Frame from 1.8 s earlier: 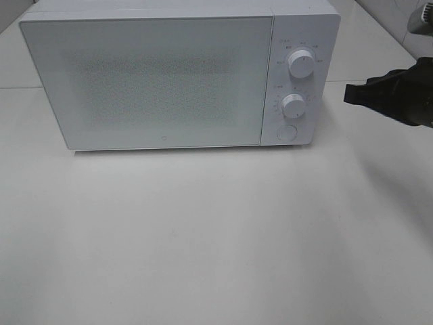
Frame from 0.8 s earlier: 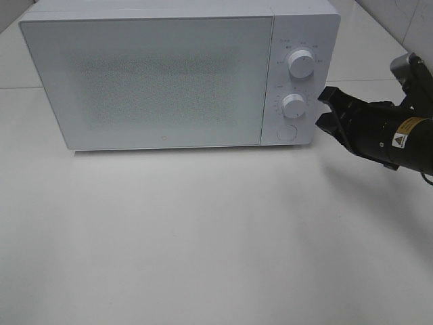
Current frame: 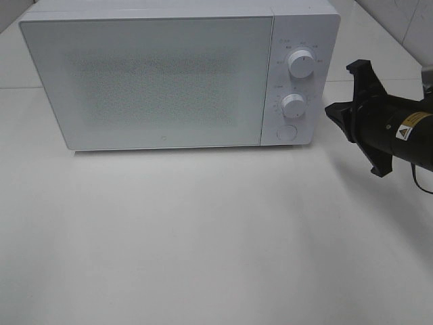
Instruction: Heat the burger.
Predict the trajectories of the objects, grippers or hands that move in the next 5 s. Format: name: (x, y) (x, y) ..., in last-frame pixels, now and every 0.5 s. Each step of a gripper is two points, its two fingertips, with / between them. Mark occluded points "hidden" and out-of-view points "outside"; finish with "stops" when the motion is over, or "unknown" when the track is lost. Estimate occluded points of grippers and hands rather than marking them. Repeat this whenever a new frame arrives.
black robot gripper: (326, 112)/(326, 108) (306, 133)/(306, 128) (297, 136)/(297, 132) (292, 136)/(292, 132) (292, 132)/(292, 128) (292, 132)/(292, 128) (285, 135)/(285, 131) (287, 134)/(287, 130) (286, 134)/(286, 130) (280, 135)/(280, 131) (277, 136)/(277, 132)

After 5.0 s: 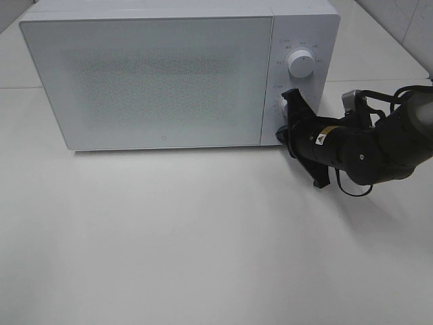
white microwave door: (153, 83) (149, 99) (133, 119) (102, 138) (91, 143) stops
black robot gripper: (277, 136)/(277, 132) (277, 136)/(278, 132) (278, 135)/(278, 131) (287, 128)/(288, 123) (286, 132)/(287, 128) (269, 137)/(271, 130) (270, 157)/(276, 145) (275, 181)/(287, 163) (295, 171)/(318, 165) (282, 188)/(267, 156) (254, 182)/(259, 155)

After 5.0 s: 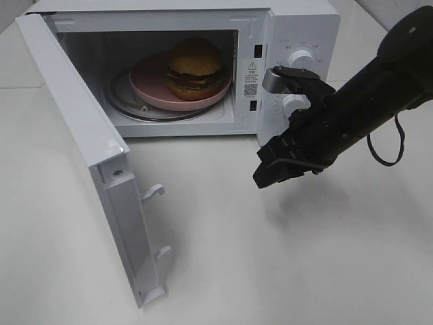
black robot gripper: (257, 182)/(260, 155) (216, 181)/(231, 151) (212, 161)/(205, 140) (212, 144)/(193, 130) (193, 145)/(174, 131) (174, 138)/(156, 124) (172, 133)/(156, 120) (180, 129)/(168, 114) (184, 126)/(176, 108) (186, 123)/(179, 105) (187, 119)/(181, 102)

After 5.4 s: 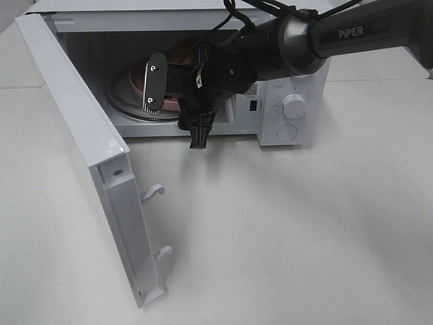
pink plate: (180, 81) (180, 81) (180, 81) (179, 82) (179, 83) (177, 86) (175, 91) (172, 101) (168, 116) (176, 123) (208, 146)
burger: (196, 69) (196, 69) (196, 69) (196, 71) (196, 71) (194, 74) (193, 78) (190, 82) (185, 94) (194, 99) (228, 121)
black robot gripper: (188, 116)/(183, 100) (190, 114)/(186, 101) (190, 113)/(188, 105) (190, 115)/(188, 109) (189, 115)/(188, 110) (191, 116)/(190, 111) (194, 119)/(193, 113) (199, 125)/(198, 119) (202, 138)/(201, 133) (218, 144)/(216, 139) (258, 168)/(257, 162)

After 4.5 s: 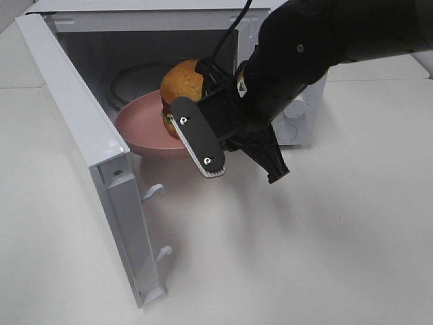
pink plate: (176, 123) (208, 146) (258, 165) (320, 184) (367, 192) (393, 183) (393, 185) (385, 187) (380, 188) stops
burger: (194, 99) (228, 121) (281, 140) (343, 159) (379, 165) (390, 150) (390, 155) (382, 156) (378, 156) stops
black robot gripper: (218, 144)/(216, 139) (258, 168)/(257, 162) (317, 189)/(316, 183) (385, 210)/(384, 204) (424, 221)/(423, 215) (427, 215)/(426, 209) (412, 224)/(410, 217) (401, 230)/(398, 221) (397, 233)/(389, 217) (403, 217)/(377, 202) (392, 198)/(367, 174)

